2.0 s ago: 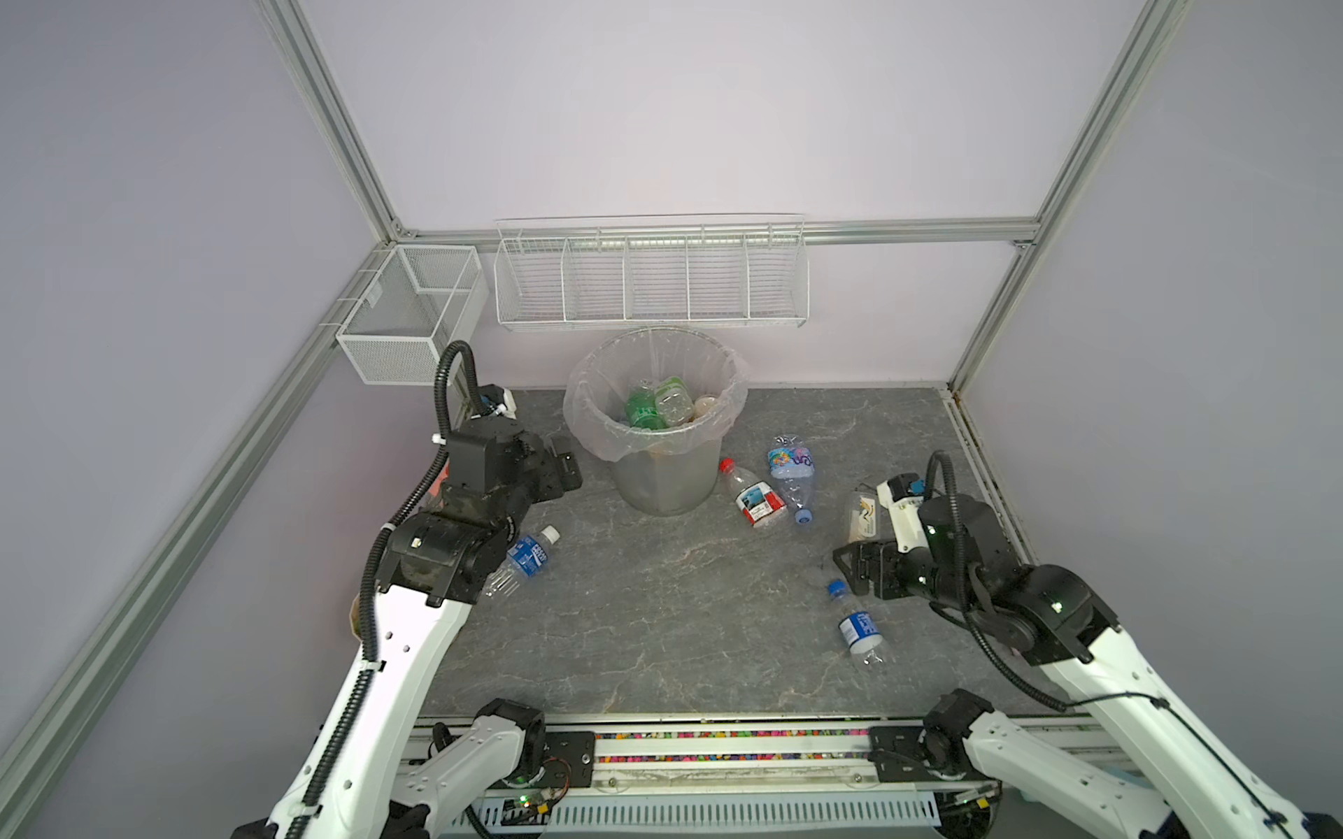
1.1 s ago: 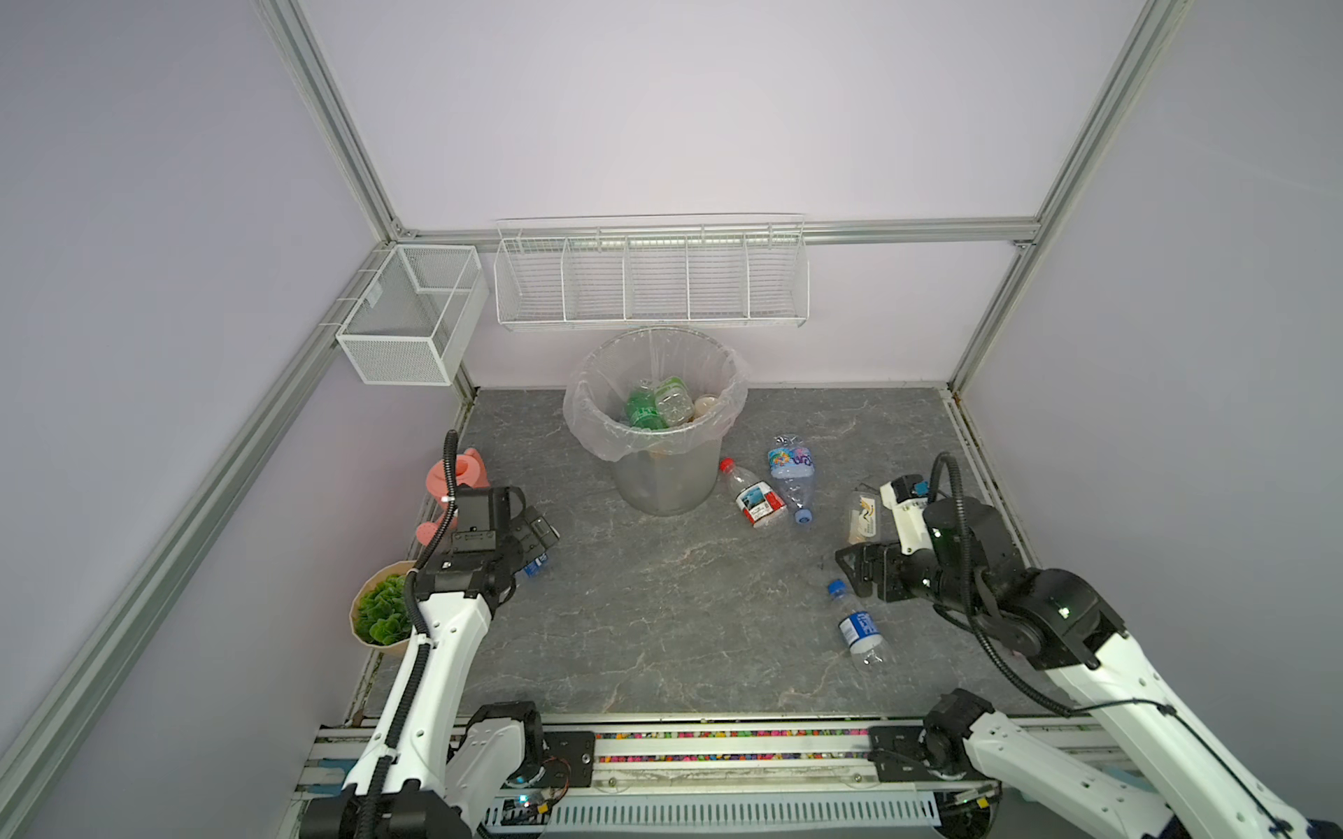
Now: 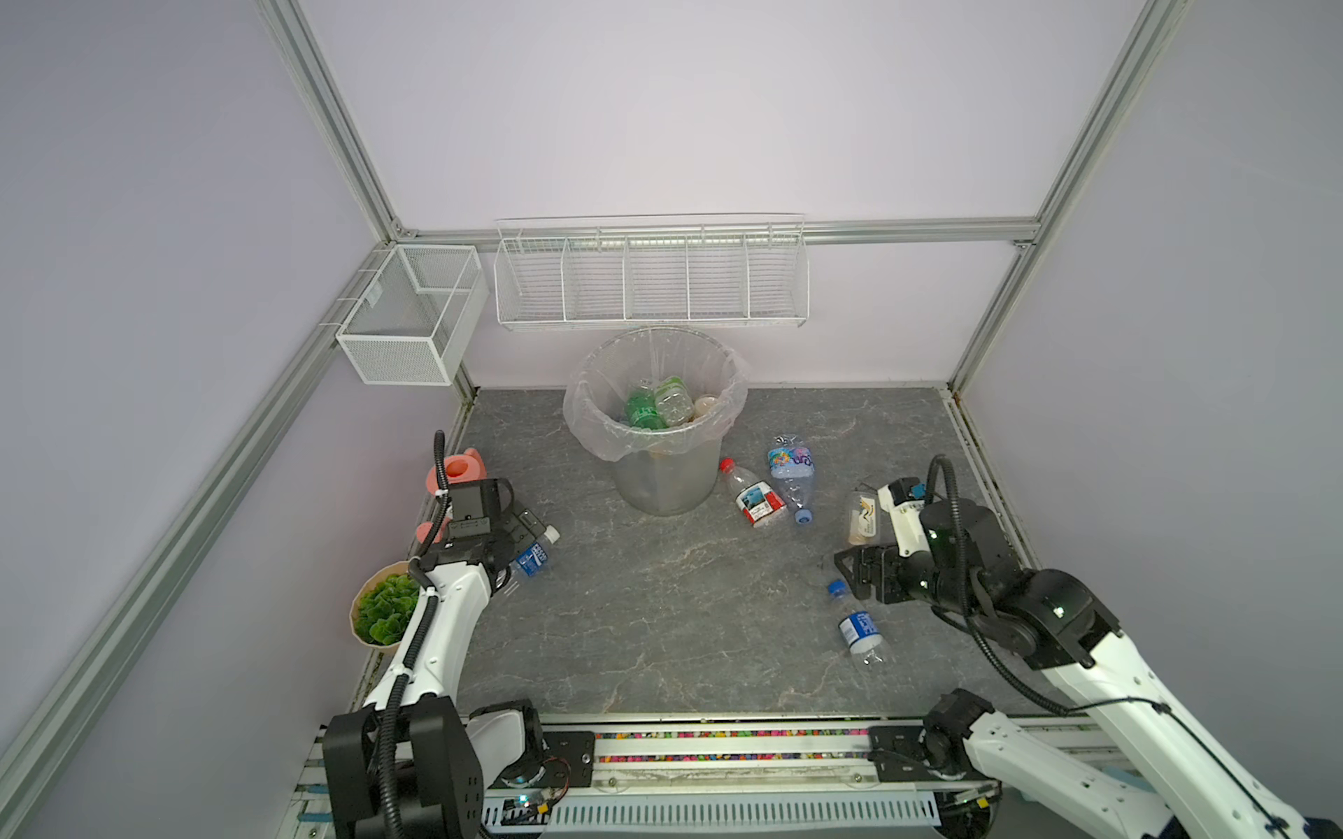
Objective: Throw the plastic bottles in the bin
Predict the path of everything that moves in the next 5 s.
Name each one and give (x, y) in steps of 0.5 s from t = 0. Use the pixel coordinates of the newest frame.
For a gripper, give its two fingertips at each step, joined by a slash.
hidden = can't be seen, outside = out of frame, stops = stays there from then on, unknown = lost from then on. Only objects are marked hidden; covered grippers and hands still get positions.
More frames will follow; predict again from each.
white-capped bottle with blue label: (523, 564) (523, 564) hidden hidden hidden hidden (499, 535) stops
robot's left gripper: (485, 561)/(528, 523) (495, 565)/(535, 528) (513, 577)/(550, 540) (521, 578)/(554, 544) (511, 553)/(544, 519) (495, 526)/(531, 492) (500, 506)/(537, 476) (507, 508)/(542, 480) (514, 513)/(548, 485) (532, 529)/(569, 500) (508, 520)/(545, 489)

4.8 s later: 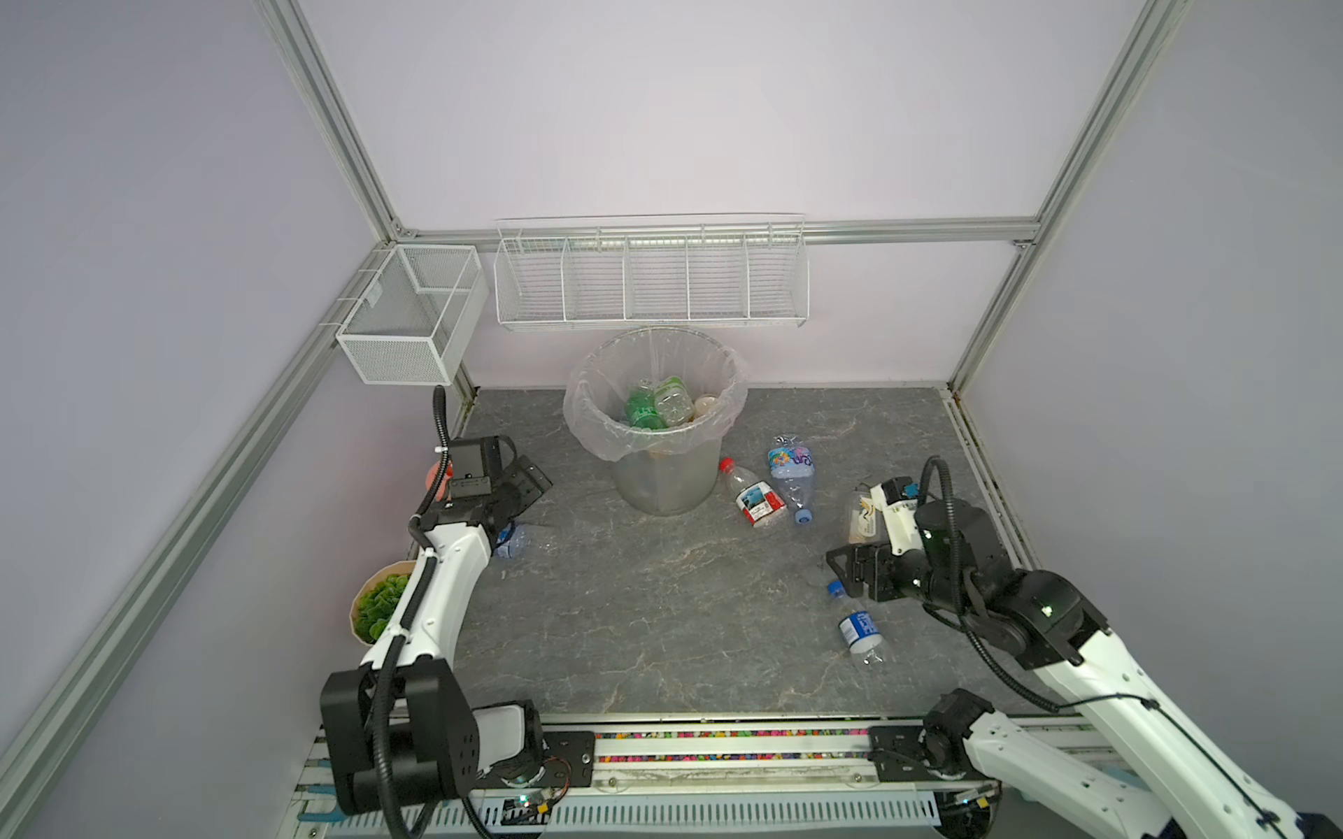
white-capped bottle with blue label: (501, 541) (501, 545) hidden hidden (487, 596) (487, 596) (487, 596) hidden hidden hidden hidden
robot's left gripper: (502, 507)/(540, 475) (514, 526)/(550, 496) (556, 557)/(594, 532) (506, 541)/(548, 506) (483, 579)/(529, 541) (473, 594)/(519, 554) (470, 612)/(515, 571) (485, 614)/(523, 577) (497, 603)/(520, 582) (521, 606)/(543, 583) (532, 587)/(555, 565)

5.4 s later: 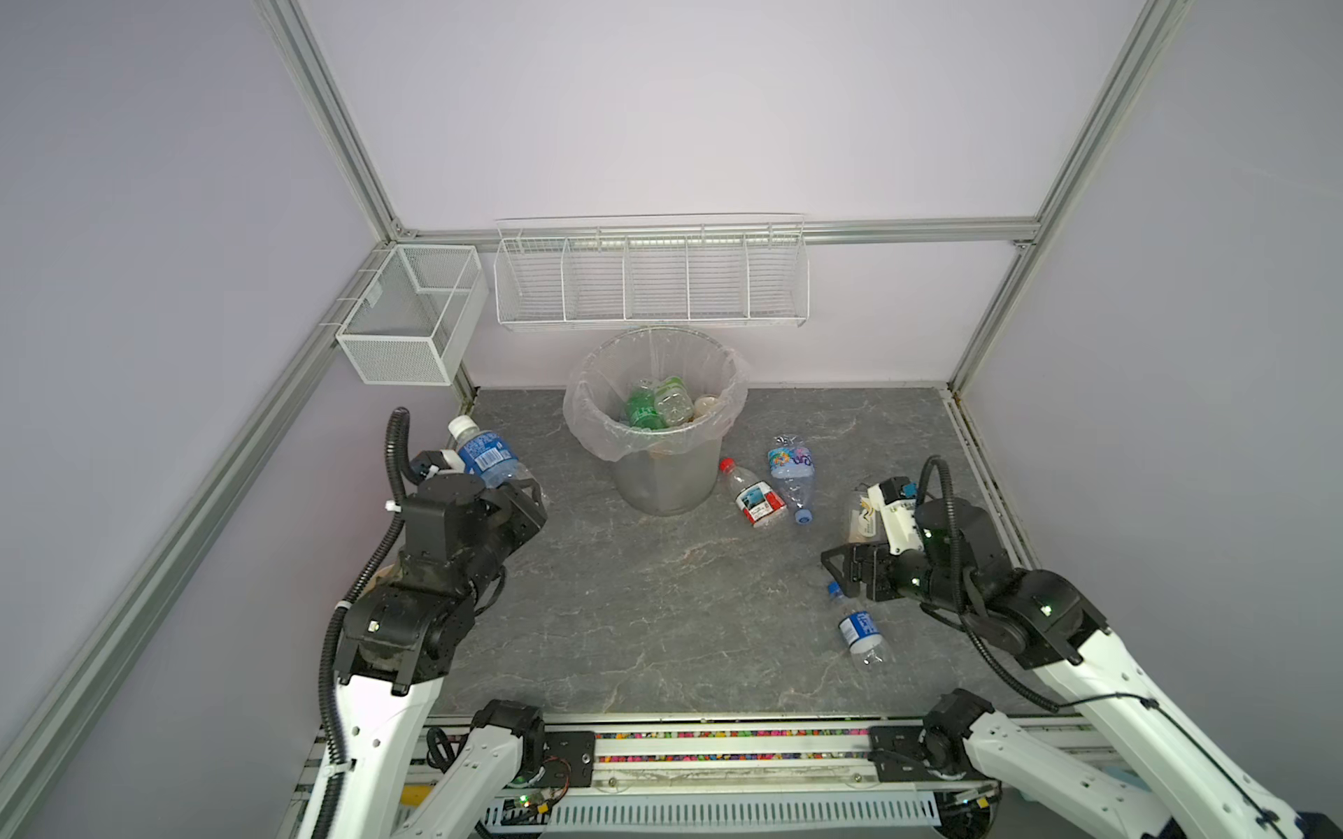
white-capped bottle with blue label: (497, 466) (514, 350) (632, 310) (697, 373) (695, 371) (695, 371) (696, 373) (694, 383) stops
robot's left gripper: (508, 507)/(534, 486) (524, 397)/(553, 380) (633, 349)/(661, 337) (645, 358)/(700, 340) (619, 341)/(676, 321) (645, 318)/(697, 302) (691, 317)/(735, 305) (670, 345)/(714, 334) (619, 356)/(664, 338) (691, 351)/(734, 343) (640, 376)/(679, 359)

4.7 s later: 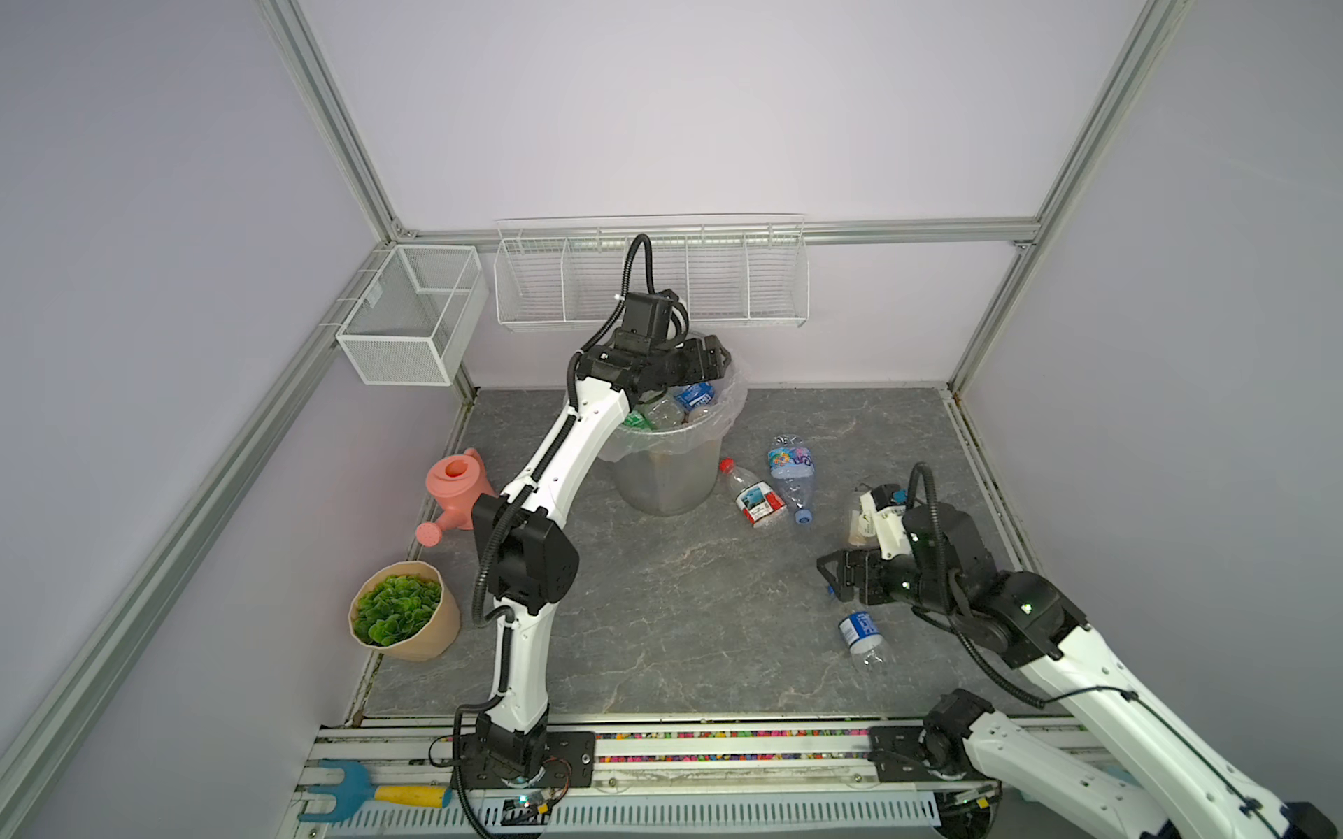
red-capped bottle with red label: (753, 495) (753, 495) (753, 495) (753, 495) (752, 494) (750, 493) (749, 492) (750, 481) (781, 443) (860, 315) (721, 288)
robot's left gripper: (689, 366)/(732, 357) (640, 371)/(679, 354) (597, 331)/(645, 319) (546, 421)/(598, 420) (513, 467)/(568, 468) (501, 501)/(558, 501) (497, 506)/(555, 505) stops
robot's right gripper: (820, 560)/(863, 555) (822, 560)/(865, 555) (822, 552)/(867, 546) (768, 507)/(811, 496) (744, 509)/(783, 495) (739, 504)/(776, 488) (744, 521)/(785, 504) (751, 514)/(780, 503) (775, 488)/(810, 478) (858, 360)/(903, 352) (709, 342)/(752, 327)

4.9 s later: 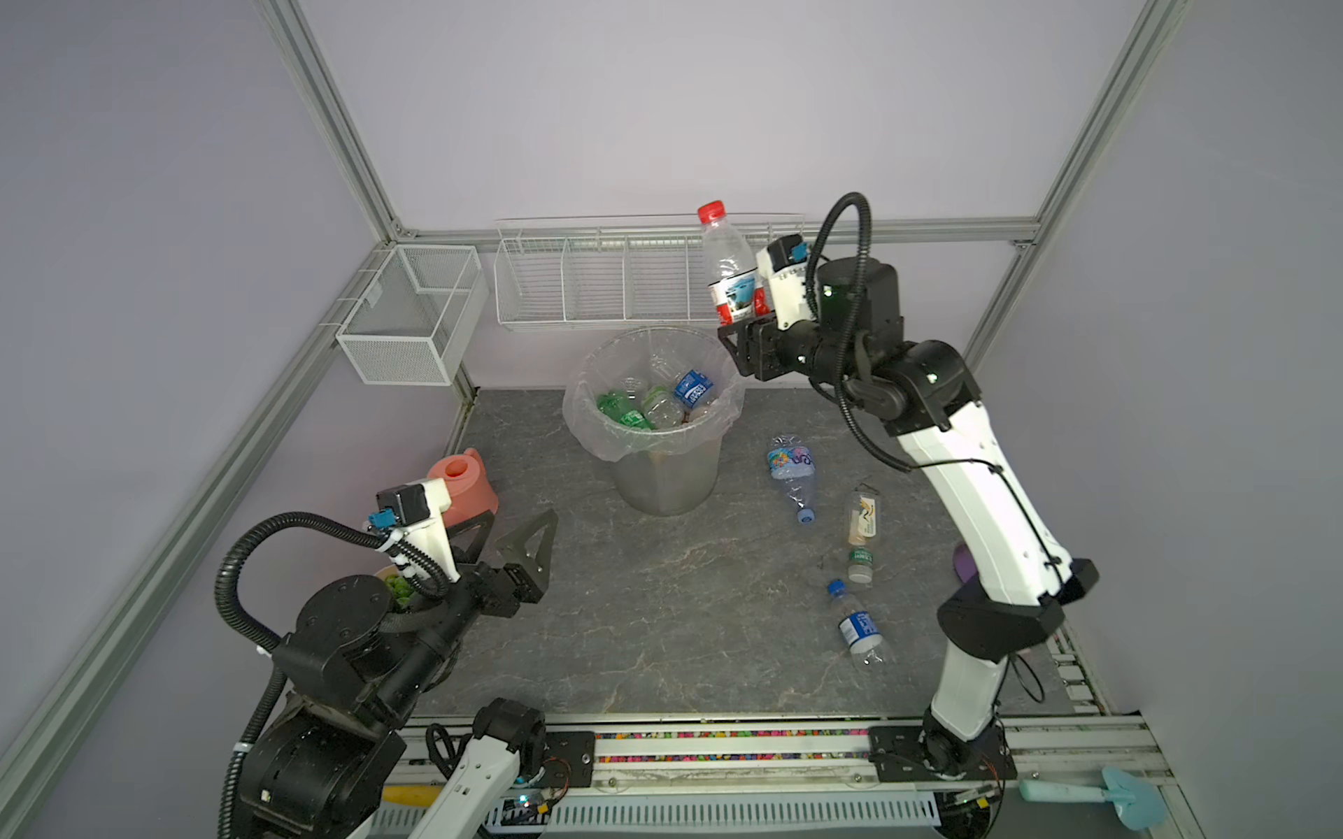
red-capped bottle with red label: (732, 277) (644, 361) (665, 367) (649, 369) stops
robot's left gripper: (494, 514)/(552, 513) (491, 518)/(550, 515) (491, 517)/(550, 515) (489, 516)/(549, 515) (510, 514)/(567, 518) (598, 513)/(642, 520) (701, 538)/(749, 552) (773, 583)/(825, 599) (821, 614)/(871, 626) (831, 621)/(883, 628) (818, 625)/(865, 634)
robot's right gripper: (726, 329)/(765, 317) (703, 370)/(753, 349) (745, 364)/(800, 340) (752, 378)/(808, 358) (828, 452)/(884, 448) (886, 494)/(940, 502) (900, 499)/(955, 513) (921, 507)/(976, 526) (926, 516)/(980, 536) (924, 522)/(977, 542) (934, 526)/(987, 546)

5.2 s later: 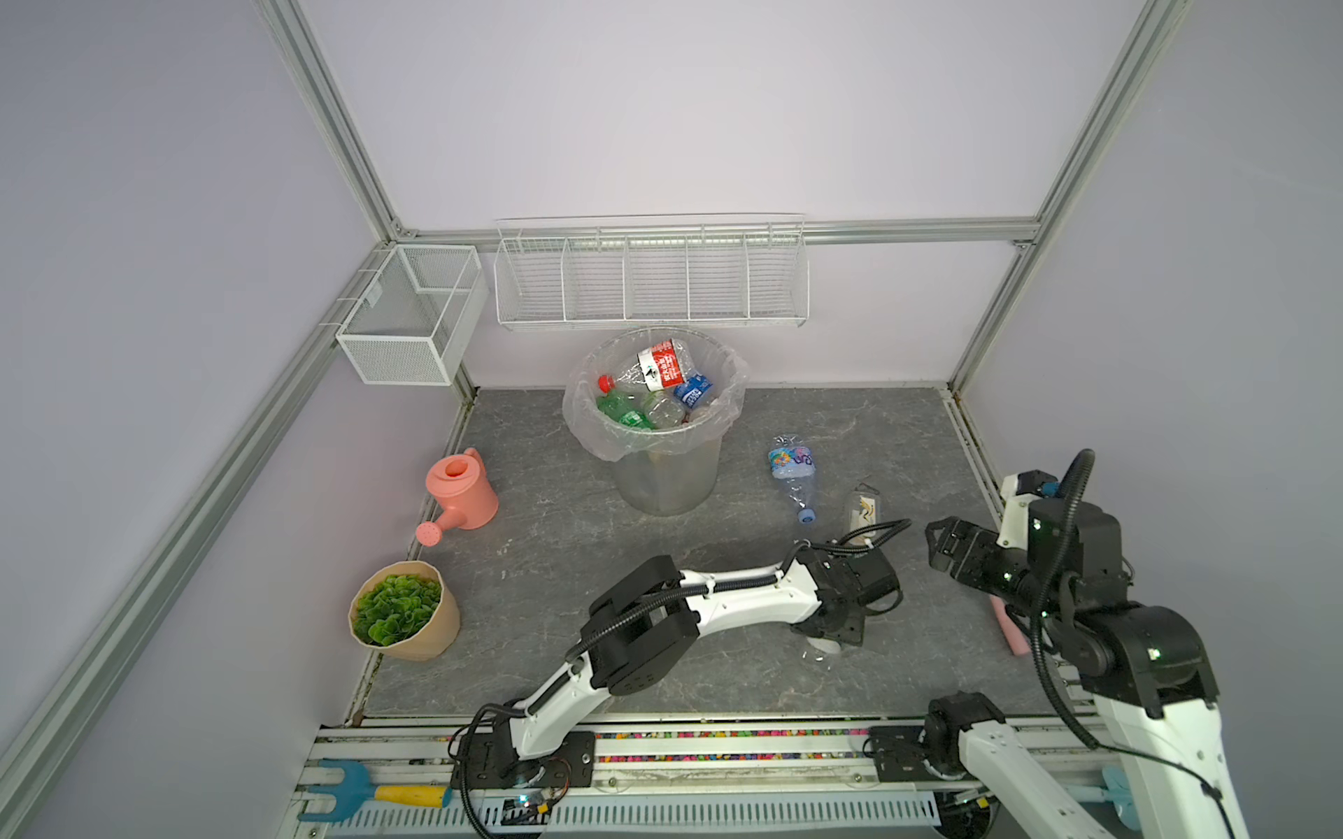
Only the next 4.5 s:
blue-capped bottle with blue label: (831, 621) (822, 588) (773, 484) (716, 399) hidden (620, 389) (621, 401) stops
robot's left gripper: (814, 624)/(852, 632) (799, 606)/(826, 612) (775, 487)/(805, 492) (644, 384)/(673, 381) (570, 340)/(594, 333) (579, 353)/(640, 342) (540, 335)/(609, 318) (531, 397)/(596, 382) (544, 463)/(602, 450) (543, 493)/(599, 480)
robot's right gripper: (935, 526)/(987, 547) (929, 532)/(981, 552) (913, 541)/(962, 560) (897, 543)/(944, 562) (891, 544)/(937, 563) (890, 542)/(935, 560) (888, 540)/(932, 559) (880, 529)/(925, 547) (865, 493)/(914, 508) (861, 504)/(907, 515)

